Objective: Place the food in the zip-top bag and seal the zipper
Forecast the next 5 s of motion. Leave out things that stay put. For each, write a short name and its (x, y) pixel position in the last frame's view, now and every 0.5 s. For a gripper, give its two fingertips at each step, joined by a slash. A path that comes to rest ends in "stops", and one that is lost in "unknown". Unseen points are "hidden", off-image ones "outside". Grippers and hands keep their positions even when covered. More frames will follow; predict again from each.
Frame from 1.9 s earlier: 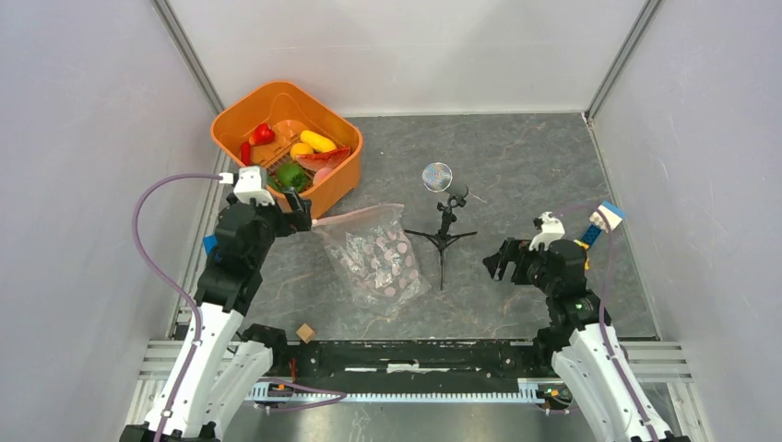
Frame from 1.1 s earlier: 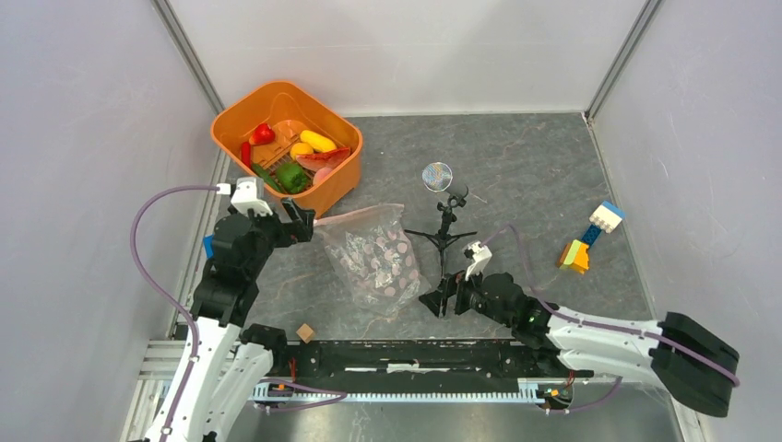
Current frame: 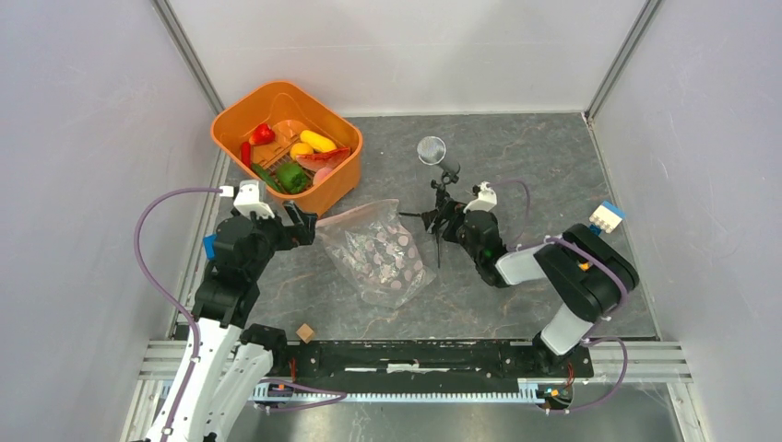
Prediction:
microphone on tripod stand: (439, 197) (446, 140) (455, 117) stops
clear zip-top bag: (378, 253) (378, 253) (378, 253) (378, 253) (378, 253) (379, 254) (392, 252) (409, 263) (415, 260) (417, 258) (409, 238)
robot's left gripper: (283, 217)/(315, 214) (285, 218)/(317, 215) (287, 219)/(319, 216) (288, 220)/(319, 218) (287, 220)/(319, 218) (288, 221)/(320, 219) (302, 221)/(331, 223) (342, 231)/(358, 247) (352, 237)/(362, 254) (365, 249)/(373, 256) (378, 248)/(378, 248)
robot's right gripper: (425, 212)/(450, 218) (429, 162)/(452, 171) (443, 135)/(466, 143) (447, 178)/(471, 179) (412, 246)/(426, 240) (414, 255)/(414, 255) (435, 255)/(435, 255) (447, 249)/(447, 249) (456, 240)/(456, 240) (456, 237)/(456, 237) (457, 210)/(466, 193)

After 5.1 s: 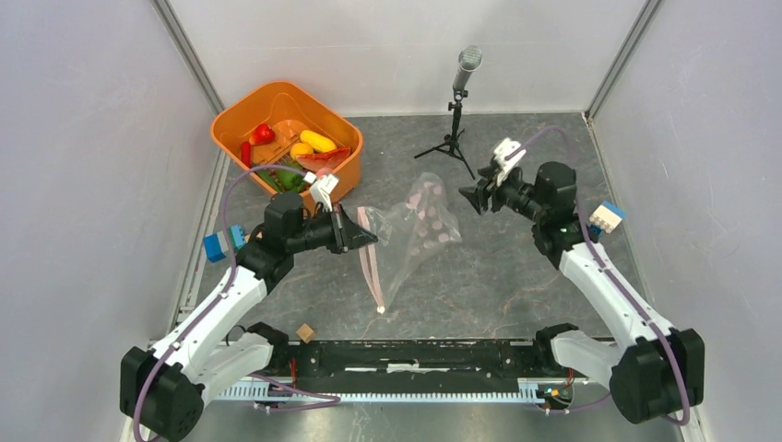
clear zip-top bag: (407, 232) (402, 226) (397, 220) (398, 220) (396, 222) (396, 223) (391, 221) (395, 223) (414, 223) (423, 215) (423, 217)
robot's left gripper: (377, 238)/(377, 238) (380, 228)/(380, 228) (373, 227)/(373, 227) (373, 227)/(373, 227) (371, 229)/(371, 229) (364, 235)/(386, 230) (357, 250)/(379, 248) (381, 242)/(381, 242) (372, 236)/(388, 237) (338, 199)/(371, 211) (306, 173)/(338, 178)
robot's right gripper: (460, 189)/(476, 172) (401, 260)/(421, 241) (385, 260)/(409, 247) (367, 256)/(391, 243) (391, 247)/(391, 247) (401, 233)/(401, 233) (395, 233)/(395, 233) (401, 233)/(401, 233) (449, 220)/(449, 220) (452, 220)/(452, 220) (444, 223)/(444, 223)

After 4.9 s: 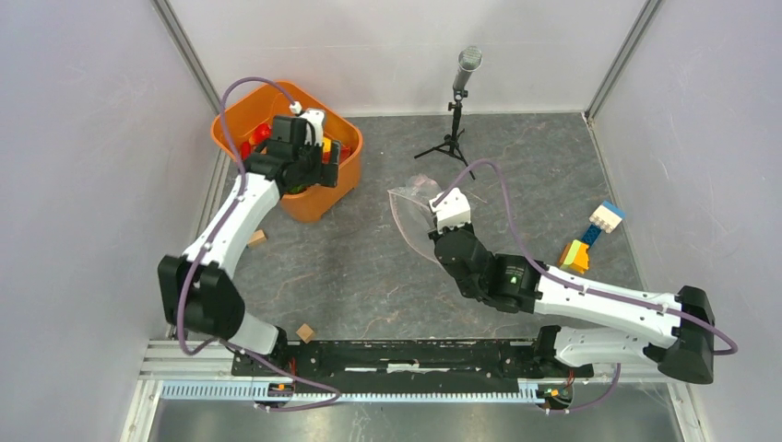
clear zip-top bag: (419, 217) (452, 215) (494, 211) (517, 212) (513, 222) (507, 223) (506, 225) (506, 228) (506, 228) (503, 225) (499, 223)
orange plastic basket: (288, 149) (304, 165) (345, 207) (362, 224) stops
red watermelon slice: (325, 159) (344, 167) (393, 218) (409, 230) (408, 232) (408, 232) (410, 231) (416, 230) (412, 222) (428, 244) (447, 249)
round yellow-orange fruit: hidden hidden (367, 216) hidden (380, 230) stops
yellow corn cob: (319, 143) (336, 151) (380, 199) (395, 213) stops
green bell pepper: (292, 181) (308, 195) hidden (364, 256) (364, 254) (364, 254) (366, 255) (373, 258) stops
pink peach: hidden hidden (390, 237) (410, 252) (411, 253) (411, 253) (412, 253) (415, 255) (407, 250) stops
red tomato: (263, 134) (275, 149) (315, 196) hidden (329, 226) (329, 226) (329, 226) (329, 226) (329, 226) hidden hidden
robot's left gripper: (304, 172)/(336, 177) (353, 199)/(376, 205) (396, 255)/(416, 263) (399, 236)/(427, 249) (357, 210)/(387, 213) (367, 228)/(393, 232) (378, 241)/(399, 245) (391, 246)/(394, 247) (383, 232)/(387, 234) (389, 253)/(392, 255) (417, 268)/(421, 268)
robot's right gripper: (444, 222)/(444, 222) (473, 219)/(473, 219) (516, 221)/(516, 221) (523, 219)/(523, 219) (499, 234)/(499, 234) (494, 236)/(494, 236) (493, 235)/(493, 235) (493, 236)/(493, 236) (491, 243)/(491, 243) (491, 234)/(491, 234) (495, 233)/(495, 233)

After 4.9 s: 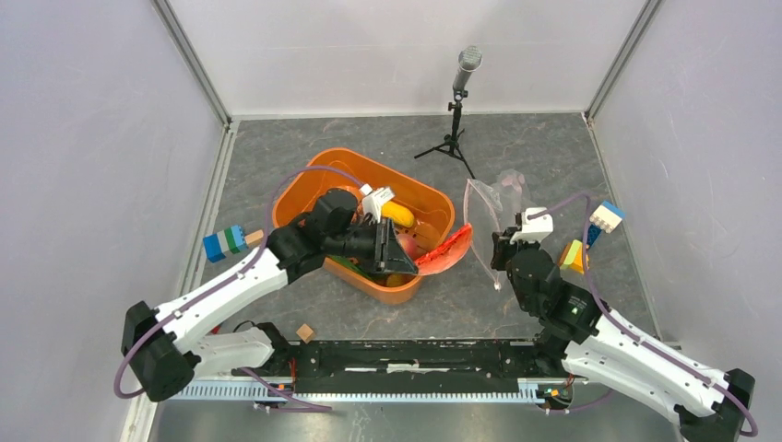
clear zip-top bag: (500, 223) (490, 220) (495, 211) (487, 215) (492, 217) (524, 186) (503, 223) (502, 227) (501, 227) stops
red watermelon slice: (445, 252) (464, 227) (461, 227) (481, 215) (490, 227) (515, 197) (503, 236) (496, 237) stops
round yellow-orange fruit: (379, 230) hidden hidden hidden (379, 231) (379, 231) (379, 231) (379, 231) (377, 224) (376, 215) (400, 218)
robot's left gripper: (413, 271)/(416, 271) (438, 252)/(441, 250) (435, 249)/(438, 246) (462, 233)/(465, 230) (453, 223)/(479, 218) (364, 195)/(397, 199) (353, 214)/(385, 217) (366, 211)/(394, 210) (366, 225)/(394, 226) (370, 222)/(384, 223) (382, 208)/(395, 211)
robot's right gripper: (495, 232)/(495, 232) (490, 230)/(490, 230) (489, 224)/(489, 224) (478, 228)/(478, 228) (496, 213)/(496, 213) (540, 188)/(540, 188) (511, 222)/(511, 222) (491, 226)/(491, 226) (482, 227)/(482, 227) stops

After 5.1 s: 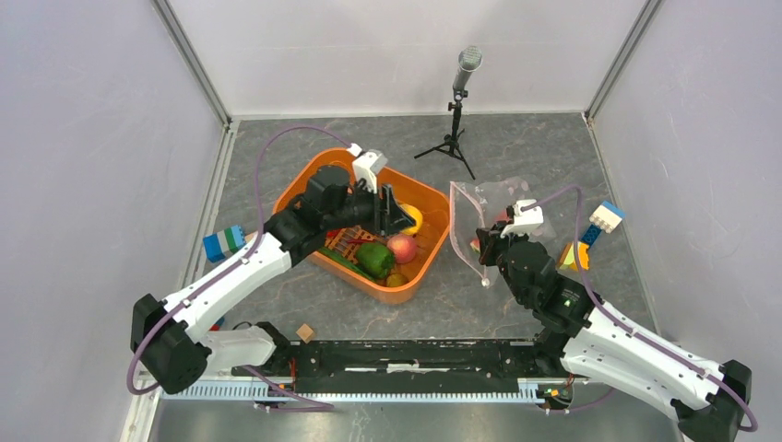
clear zip-top bag: (494, 226) (484, 225) (483, 224) (491, 222) (532, 201) (523, 202) (508, 217) (501, 222) (499, 224) (497, 226) (493, 227)
red watermelon slice: (491, 233) (486, 233) (484, 233) (487, 232) (510, 222) (502, 232) (516, 243) stops
round yellow-orange fruit: (411, 220) (452, 229) (475, 233) (491, 238) (517, 220) (507, 217) hidden (522, 227) (520, 226) stops
yellow corn cob: (396, 214) hidden hidden (396, 214) (396, 214) (396, 214) (396, 214) (396, 214) (396, 214) (381, 209) (384, 195)
robot's left gripper: (402, 216)/(413, 221) (445, 226)/(455, 234) (464, 205)/(477, 215) (460, 201)/(485, 223) (394, 182)/(426, 199) (363, 201)/(394, 207) (363, 206)/(392, 197) (368, 219)/(390, 201) (380, 211)/(390, 201) (363, 208)/(373, 198) (350, 190)/(361, 180)
robot's right gripper: (479, 228)/(479, 228) (478, 227)/(478, 227) (484, 225)/(484, 225) (505, 215)/(505, 215) (519, 202)/(519, 202) (529, 204)/(529, 204) (510, 217)/(510, 217) (503, 218)/(503, 218) (499, 220)/(499, 220) (498, 222)/(498, 222) (488, 224)/(488, 224)

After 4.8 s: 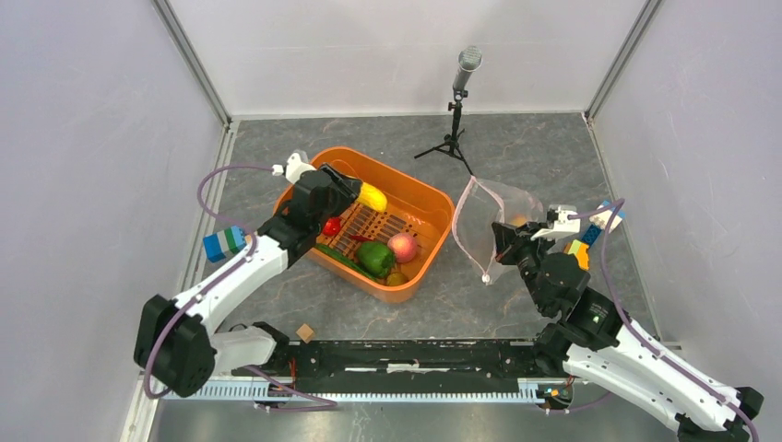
clear zip-top bag: (495, 226) (489, 228) (483, 230) (482, 230) (487, 229) (484, 233) (482, 235) (485, 235) (486, 234) (489, 234) (494, 236)
red watermelon slice: (517, 238) (511, 237) (504, 237) (499, 239) (499, 241) (500, 240) (504, 232) (508, 225) (508, 224) (511, 224) (516, 230)
yellow corn cob: (369, 195) (408, 195) (445, 211) (477, 253) (495, 265) (499, 265) (505, 257) hidden hidden hidden (510, 258)
red tomato: (329, 226) hidden (329, 226) (329, 226) (329, 226) hidden hidden hidden (329, 226) (329, 225) (337, 212)
robot's left gripper: (348, 191)/(358, 181) (382, 189)/(395, 182) (428, 197)/(443, 196) (443, 202)/(475, 213) (432, 193)/(466, 213) (349, 218)/(384, 223) (334, 217)/(369, 216) (333, 219)/(366, 213) (315, 224)/(344, 213) (318, 219)/(333, 214) (329, 205)/(344, 200)

